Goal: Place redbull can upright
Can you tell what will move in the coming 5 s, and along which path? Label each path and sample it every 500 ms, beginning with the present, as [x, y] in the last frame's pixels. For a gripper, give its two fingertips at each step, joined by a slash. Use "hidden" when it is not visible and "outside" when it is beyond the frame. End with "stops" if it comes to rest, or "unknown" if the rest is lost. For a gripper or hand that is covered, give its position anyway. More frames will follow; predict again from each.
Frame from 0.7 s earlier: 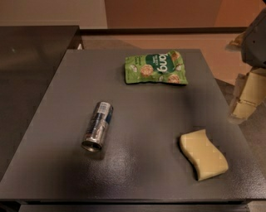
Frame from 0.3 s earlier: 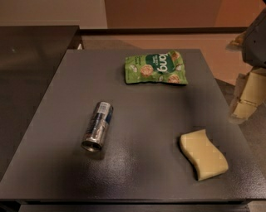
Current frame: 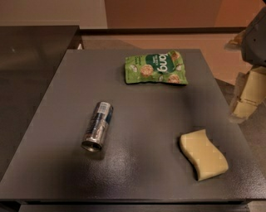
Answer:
robot gripper with beige fingers: [225, 47]/[234, 122] [193, 49]/[215, 124] [155, 53]/[193, 128] [113, 65]/[166, 136] [87, 83]/[151, 143] [67, 104]/[140, 150] [58, 119]/[135, 151] [55, 126]/[133, 148] [57, 125]/[132, 142] [73, 127]/[123, 138] [88, 128]/[112, 135]

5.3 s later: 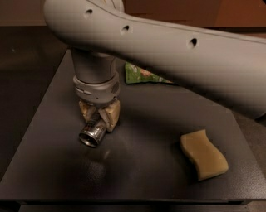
silver and blue Red Bull can: [98, 123] [95, 113] [94, 106] [88, 110] [75, 108] [64, 106] [61, 106] [71, 108] [78, 111] [76, 113] [73, 114]
robot gripper with beige fingers: [88, 123]/[110, 131] [85, 109]/[103, 123] [84, 101]/[97, 119] [81, 103]/[88, 124] [69, 103]/[73, 123] [59, 101]/[60, 121] [57, 101]/[56, 121] [67, 101]/[66, 121] [74, 102]/[72, 121] [72, 104]/[69, 123] [69, 106]/[66, 126]

